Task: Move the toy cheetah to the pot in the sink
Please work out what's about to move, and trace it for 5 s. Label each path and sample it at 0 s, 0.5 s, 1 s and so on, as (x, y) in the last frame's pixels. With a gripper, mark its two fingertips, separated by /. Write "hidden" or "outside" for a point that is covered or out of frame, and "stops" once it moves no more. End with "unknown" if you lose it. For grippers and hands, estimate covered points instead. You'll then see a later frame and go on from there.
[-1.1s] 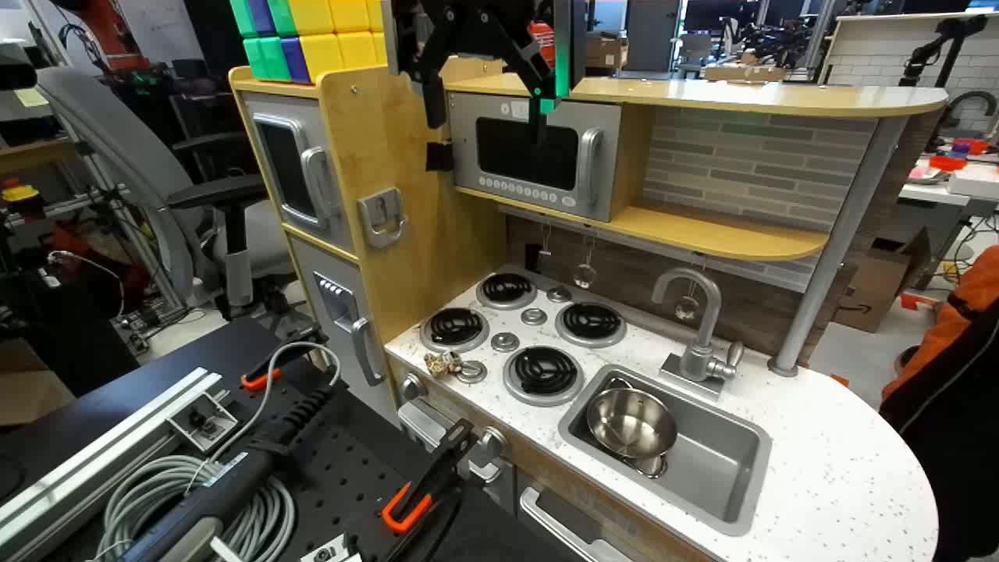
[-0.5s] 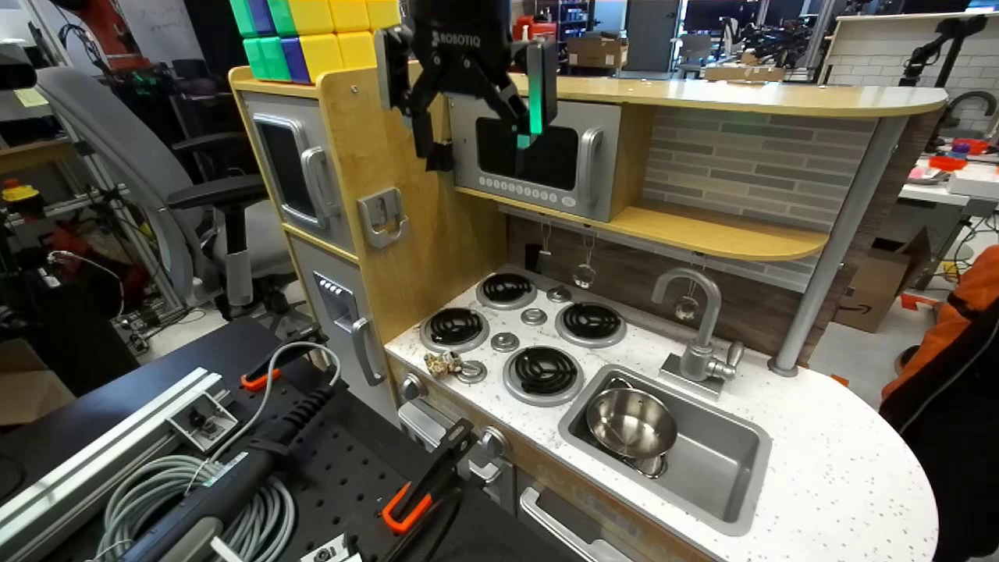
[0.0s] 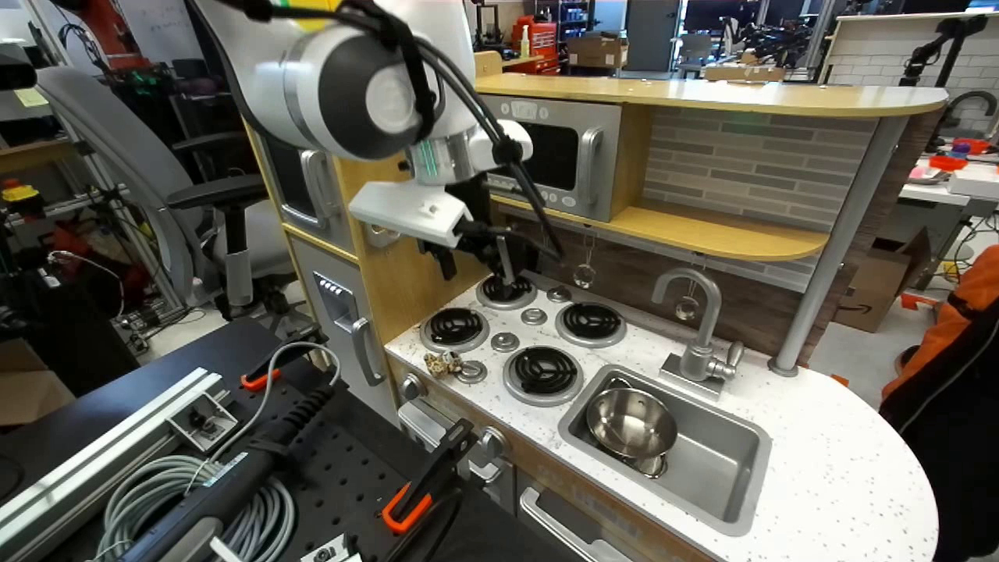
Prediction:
toy cheetah: (443, 364) (443, 364) (443, 364) (443, 364) (443, 364) (444, 365) (456, 359) (497, 327) (580, 348) (616, 393) (632, 422)
gripper: (504, 292)/(453, 276) (500, 321)/(453, 304) (485, 351)/(441, 332) (473, 360)/(431, 340) (465, 366)/(425, 345) (464, 377)/(426, 357) (454, 378)/(435, 368) (485, 338)/(479, 335) (589, 347)/(583, 344) (617, 408)/(612, 402) (613, 387)/(591, 367)

